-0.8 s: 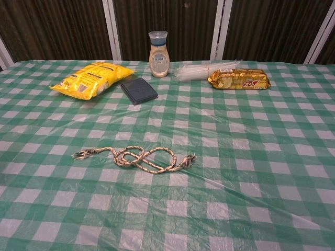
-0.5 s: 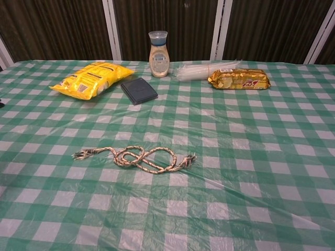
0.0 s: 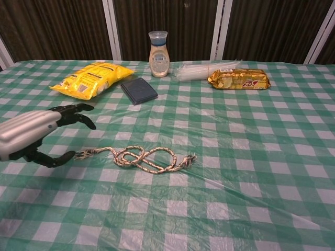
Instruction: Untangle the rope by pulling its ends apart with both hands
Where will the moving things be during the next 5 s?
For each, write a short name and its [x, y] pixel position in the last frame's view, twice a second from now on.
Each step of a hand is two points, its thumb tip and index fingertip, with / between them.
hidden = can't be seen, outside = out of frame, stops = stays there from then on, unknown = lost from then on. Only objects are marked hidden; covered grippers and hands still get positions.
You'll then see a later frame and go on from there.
beige braided rope: [139, 159] [139, 159] [139, 159] [139, 159] [139, 159] [138, 159] [137, 159] [136, 159] [136, 158] [139, 155] [148, 150]
left robot hand: [74, 153]/[95, 128] [80, 154]/[95, 138] [85, 157]/[94, 148] [84, 157]/[89, 151] [81, 155]/[83, 152] [77, 155]/[79, 151] [74, 154]/[76, 150] [71, 153]/[74, 150] [70, 152]/[72, 149] [64, 146]/[66, 143] [50, 134]/[53, 130]
right robot hand: outside outside outside outside [292, 170]/[258, 133] [243, 168]/[215, 141] [200, 169]/[182, 153] [192, 167]/[183, 159] [189, 162]/[186, 159] [201, 152]/[198, 148] [237, 134]/[234, 131]

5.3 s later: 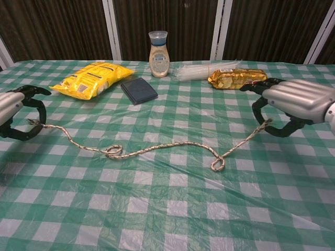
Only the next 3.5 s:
beige braided rope: [155, 146] [170, 144] [186, 142] [190, 142] stops
left robot hand: [40, 126]/[42, 123] [31, 120]/[33, 117] [29, 123]/[31, 120] [32, 128]/[34, 124] [37, 135]/[39, 132] [38, 137]/[49, 106] [15, 117]/[5, 80] outside
right robot hand: [266, 128]/[263, 124] [315, 131]/[311, 127] outside outside outside outside outside outside

